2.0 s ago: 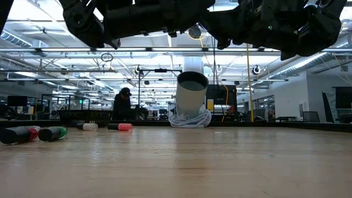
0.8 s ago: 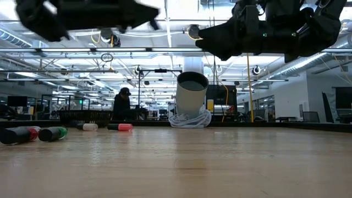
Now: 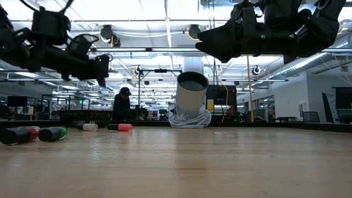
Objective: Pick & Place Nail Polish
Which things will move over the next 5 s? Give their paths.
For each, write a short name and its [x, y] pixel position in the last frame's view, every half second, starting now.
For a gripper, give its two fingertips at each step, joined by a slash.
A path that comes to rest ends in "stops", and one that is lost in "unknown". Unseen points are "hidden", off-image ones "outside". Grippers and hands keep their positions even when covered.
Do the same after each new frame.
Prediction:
robot's left gripper: [106, 75]/[108, 75] [92, 96]/[95, 95] [89, 99]/[92, 98] [88, 100]/[91, 99] stops
robot's right gripper: [196, 37]/[194, 46] [196, 37]/[194, 46] [196, 38]/[194, 47] [196, 38]/[194, 47] [196, 38]/[194, 47] [189, 49]/[189, 57] [138, 106]/[144, 105] [125, 127]/[132, 125] [124, 130]/[128, 130] [121, 126]/[126, 125] [121, 126]/[125, 124]

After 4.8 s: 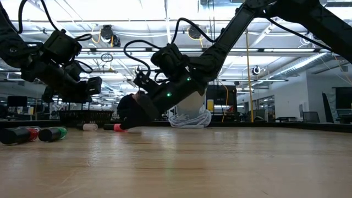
coral pink nail polish bottle: [115, 128] [115, 127] [112, 127] [119, 127] [119, 127] [119, 127] [118, 127] [117, 127] [119, 126] [141, 98] [127, 32]
robot's left gripper: [88, 101]/[92, 100] [88, 101]/[92, 100] [88, 102]/[92, 101] [105, 107]/[110, 104] [122, 97]/[125, 98] [133, 114]/[131, 119] [130, 127]/[126, 131] [121, 130]/[117, 133] [120, 131]/[120, 131] [156, 105]/[156, 105] [136, 24]/[132, 21]
robot's right gripper: [121, 127]/[126, 125] [122, 127]/[125, 126] [124, 128]/[125, 128] [128, 124]/[129, 124] [161, 89]/[161, 90] [200, 71]/[198, 73] [213, 73]/[210, 76] [212, 72]/[210, 75] [212, 72]/[210, 74] [213, 74]/[211, 76] [215, 77]/[212, 80]

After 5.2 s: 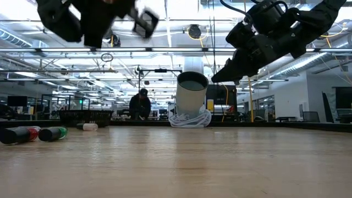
coral pink nail polish bottle: [108, 1] hidden hidden [102, 20] [97, 50] [92, 80] [89, 98] hidden hidden hidden hidden
robot's left gripper: outside outside outside [109, 8]/[107, 6] [96, 64]/[97, 63] [88, 85]/[90, 85] [89, 101]/[95, 99] [90, 103]/[100, 100] [112, 103]/[113, 96] [109, 113]/[110, 111] [95, 110]/[93, 111]
robot's right gripper: [213, 78]/[211, 80] [214, 80]/[212, 82] [215, 82]/[213, 84] [214, 80]/[212, 82] [214, 80]/[212, 82] [213, 78]/[211, 80] [213, 78]/[211, 80] [213, 78]/[211, 80] [218, 84]/[216, 86] [215, 79]/[213, 81] [216, 80]/[214, 82]

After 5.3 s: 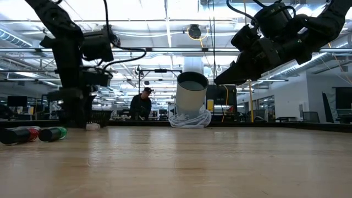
pale pink nail polish bottle: [90, 127] [94, 127] [96, 127] [98, 127] [106, 127] [107, 127] [112, 127] stops
robot's left gripper: [89, 123]/[83, 127] [91, 127]/[86, 132] [87, 131]/[85, 133] [85, 133]/[82, 134] [90, 130]/[84, 133] [108, 118]/[101, 125] [111, 120]/[104, 124] [115, 133]/[111, 137] [110, 137]/[106, 140] [107, 138]/[104, 140] [103, 139]/[101, 141]

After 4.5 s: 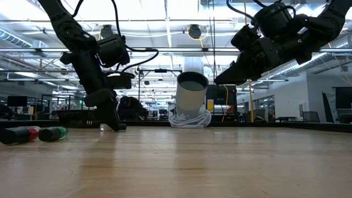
pale pink nail polish bottle: [113, 127] [113, 127] [113, 127] [113, 127] [113, 127] [113, 127] [115, 127] [135, 74] hidden hidden hidden
robot's left gripper: [107, 138]/[104, 140] [103, 139]/[101, 141] [101, 140]/[99, 141] [99, 140]/[97, 142] [99, 140]/[98, 141] [98, 140]/[98, 141] [108, 134]/[107, 134] [138, 77]/[137, 75] outside outside outside

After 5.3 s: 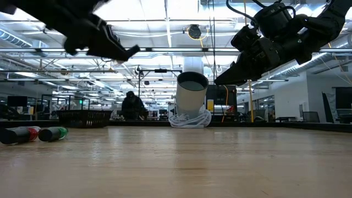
pale pink nail polish bottle: [127, 54] [109, 72] [94, 88] [90, 94] hidden hidden hidden hidden hidden hidden hidden
green nail polish bottle: [53, 134] [53, 134] [53, 134] [53, 134] [53, 134] [53, 134] [53, 134] [61, 134] [86, 134] stops
red nail polish bottle: [19, 135] [19, 135] [19, 135] [19, 135] [19, 135] [19, 135] [19, 135] [23, 137] [31, 139] stops
brownish nail polish bottle: [24, 133] [24, 133] [24, 133] [24, 133] [24, 133] [24, 133] [24, 133] [31, 134] [44, 137] stops
robot's left gripper: [131, 55]/[130, 56] [120, 71]/[122, 71] [93, 95]/[97, 95] [87, 101]/[94, 100] [86, 101]/[96, 100] [110, 91]/[112, 83] [57, 105]/[42, 92] [28, 134]/[18, 132] [53, 135]/[40, 133] [85, 123]/[81, 122] [82, 135]/[77, 133]
robot's right gripper: [216, 80]/[214, 82] [216, 79]/[214, 81] [216, 78]/[214, 80] [216, 78]/[214, 80] [216, 78]/[214, 80] [216, 78]/[214, 80] [216, 78]/[214, 80] [216, 78]/[214, 80] [216, 67]/[213, 71] [155, 97]/[155, 97] [130, 110]/[132, 108]

